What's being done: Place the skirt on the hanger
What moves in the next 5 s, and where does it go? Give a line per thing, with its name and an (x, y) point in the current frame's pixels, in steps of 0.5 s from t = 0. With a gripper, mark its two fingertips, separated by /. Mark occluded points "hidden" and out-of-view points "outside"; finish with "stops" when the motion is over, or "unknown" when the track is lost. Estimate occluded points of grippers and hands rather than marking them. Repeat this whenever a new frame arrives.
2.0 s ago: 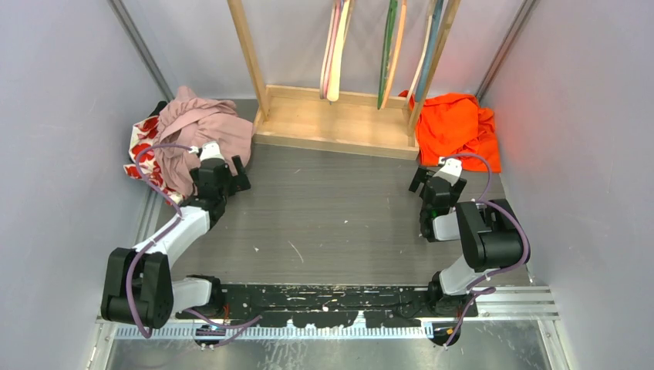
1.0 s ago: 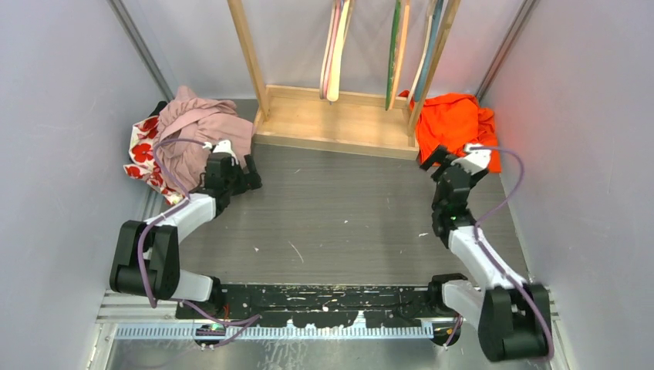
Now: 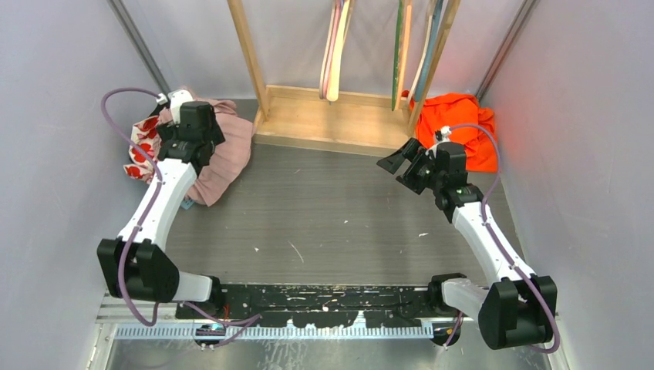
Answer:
pink pleated skirt: (206, 145) (207, 146) (207, 146) (207, 146) (207, 146) (210, 148) (226, 160) (241, 171) (286, 209) (295, 228) (294, 231)
robot's left gripper: (179, 148)/(208, 135) (165, 153)/(190, 138) (186, 149)/(191, 146) (180, 144)/(210, 129) (172, 156)/(199, 140) (167, 140)/(193, 126) (190, 133)/(191, 133) (218, 133)/(218, 132) (316, 215)/(316, 215) (295, 253)/(295, 253) (283, 257)/(283, 257)
robot's right gripper: (380, 163)/(397, 177) (377, 164)/(394, 178) (376, 164)/(393, 177) (378, 163)/(394, 176) (375, 164)/(391, 177) (371, 165)/(386, 178) (370, 164)/(385, 177) (372, 164)/(387, 177) (379, 167)/(393, 175) (333, 209)/(344, 207) (315, 203)/(328, 197)

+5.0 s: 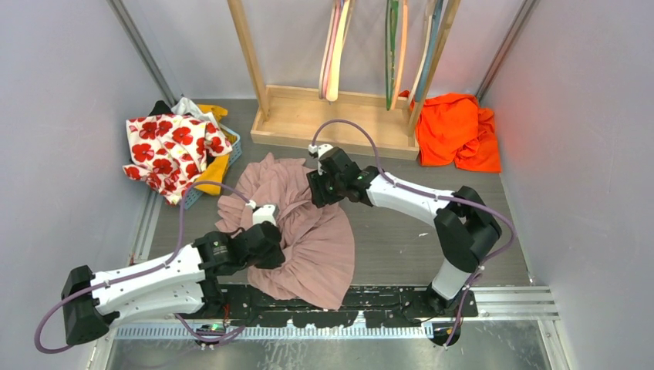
pink pleated skirt: (294, 231) (291, 231) (289, 232) (289, 228) (300, 206) (350, 187) (326, 163) (324, 188) (326, 210) stops
robot's left gripper: (283, 257)/(283, 257) (277, 258)/(277, 258) (276, 259)/(276, 259) (271, 258)/(271, 258) (270, 213)/(270, 213) (290, 145)/(291, 145) (284, 143)/(285, 143) (297, 224)/(300, 225) (278, 204)/(307, 206) (267, 204)/(298, 206) (262, 203)/(293, 206)
robot's right gripper: (313, 202)/(327, 196) (309, 206)/(318, 201) (308, 215)/(321, 207) (302, 202)/(303, 201) (334, 167)/(334, 166) (395, 128)/(395, 128) (389, 140)/(389, 140) (378, 214)/(386, 216) (381, 140)/(391, 142) (340, 72)/(354, 74) (335, 57)/(345, 60)

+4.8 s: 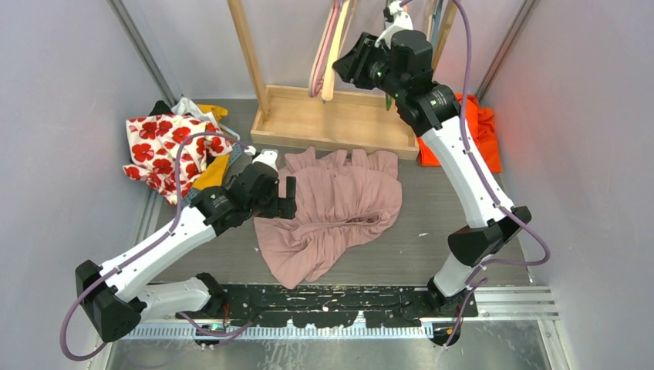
beige hanger: (338, 36) (329, 33) (325, 30) (327, 30) (326, 29) (323, 28) (342, 68) (348, 126) (345, 168) (343, 211) (338, 217)
robot's left gripper: (263, 204)/(294, 206) (262, 203)/(293, 206) (260, 203)/(291, 205) (257, 202)/(288, 204) (254, 203)/(285, 205) (252, 205)/(283, 206) (252, 206)/(283, 208) (259, 199)/(289, 204) (272, 199)/(299, 202) (280, 221)/(306, 219) (302, 213)/(311, 211)
robot's right gripper: (335, 64)/(347, 66) (326, 59)/(337, 62) (323, 51)/(333, 53) (314, 37)/(324, 41) (309, 35)/(315, 38) (309, 38)/(311, 39) (323, 73)/(325, 73) (350, 192)/(351, 192) (345, 248)/(348, 247) (343, 247)/(345, 245) (339, 249)/(341, 247)

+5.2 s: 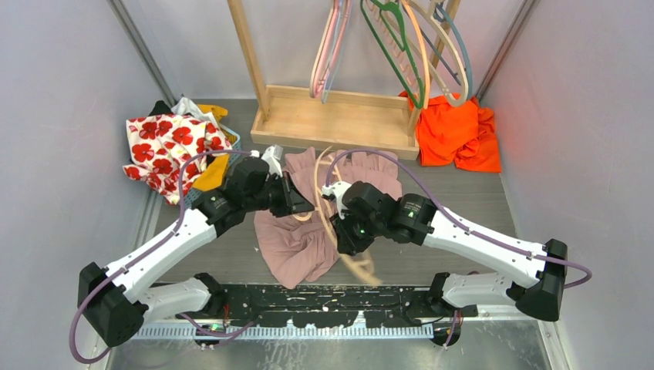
beige hanger: (336, 217) (328, 219) (326, 216) (326, 217) (348, 218) (386, 221) (406, 252) (404, 265) stops
robot's left gripper: (312, 208)/(312, 208) (306, 212)/(306, 212) (302, 201)/(303, 200) (300, 206)/(301, 205) (298, 206)/(307, 200) (288, 210)/(311, 203) (299, 217)/(314, 213) (313, 231)/(321, 230) (307, 242)/(320, 242) (304, 233)/(322, 233) (301, 236)/(320, 238)
robot's right gripper: (340, 249)/(344, 245) (330, 234)/(341, 224) (312, 234)/(328, 220) (309, 213)/(321, 205) (315, 209)/(318, 207) (364, 214)/(367, 212) (380, 250)/(382, 247) (376, 267)/(378, 264) (378, 264)/(380, 262) (378, 266)/(380, 264) (377, 271)/(379, 268)

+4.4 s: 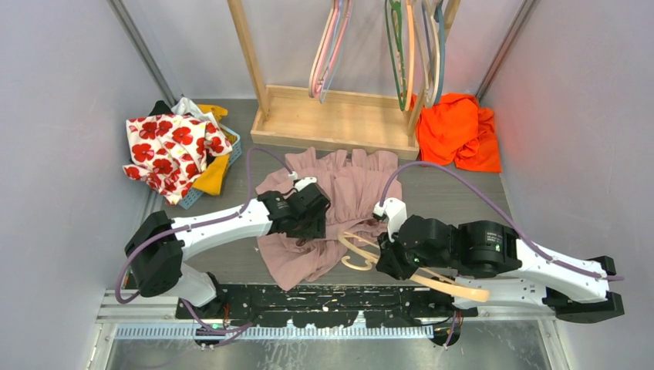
beige hanger: (407, 267) (405, 268) (404, 270) (397, 269) (387, 265) (376, 261) (359, 253) (350, 244) (346, 239) (342, 236) (334, 235)
robot's left gripper: (304, 234)/(322, 234) (302, 235)/(320, 237) (299, 237)/(317, 240) (305, 236)/(312, 237) (307, 233)/(308, 233) (317, 228)/(317, 228) (324, 229)/(324, 229) (313, 228)/(325, 230) (284, 217)/(314, 219) (297, 219)/(326, 218) (317, 214)/(321, 213)
robot's right gripper: (378, 266)/(380, 264) (376, 271)/(378, 268) (376, 272)/(378, 269) (376, 272)/(378, 269) (363, 271)/(365, 268) (351, 265)/(353, 263) (338, 255)/(340, 252) (327, 241)/(329, 239) (326, 240)/(328, 237) (322, 239)/(324, 237) (321, 235)/(323, 233)

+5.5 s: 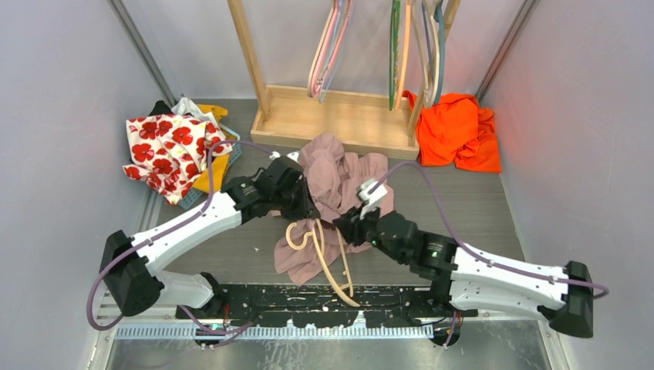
pink pleated skirt: (327, 204) (325, 206) (324, 206) (324, 205) (323, 204) (321, 200) (320, 199) (320, 204) (317, 205) stops
beige hanger: (325, 234) (322, 233) (320, 233) (321, 232) (321, 228) (319, 218) (316, 212) (314, 215) (308, 211) stops
robot's left gripper: (314, 215)/(317, 214) (301, 217)/(304, 216) (301, 213)/(304, 212) (301, 213)/(304, 212) (303, 210)/(306, 208) (303, 195)/(304, 194) (292, 190)/(293, 188) (293, 187)/(294, 185) (289, 185)/(290, 182) (288, 177)/(289, 174) (287, 176)/(288, 174)
robot's right gripper: (334, 220)/(340, 216) (360, 236)/(366, 235) (356, 243)/(364, 242) (358, 236)/(368, 236) (359, 236)/(360, 236) (364, 240)/(365, 240) (359, 242)/(359, 242) (356, 251)/(356, 251) (352, 258)/(352, 258) (346, 261)/(347, 261) (347, 261)/(347, 261)

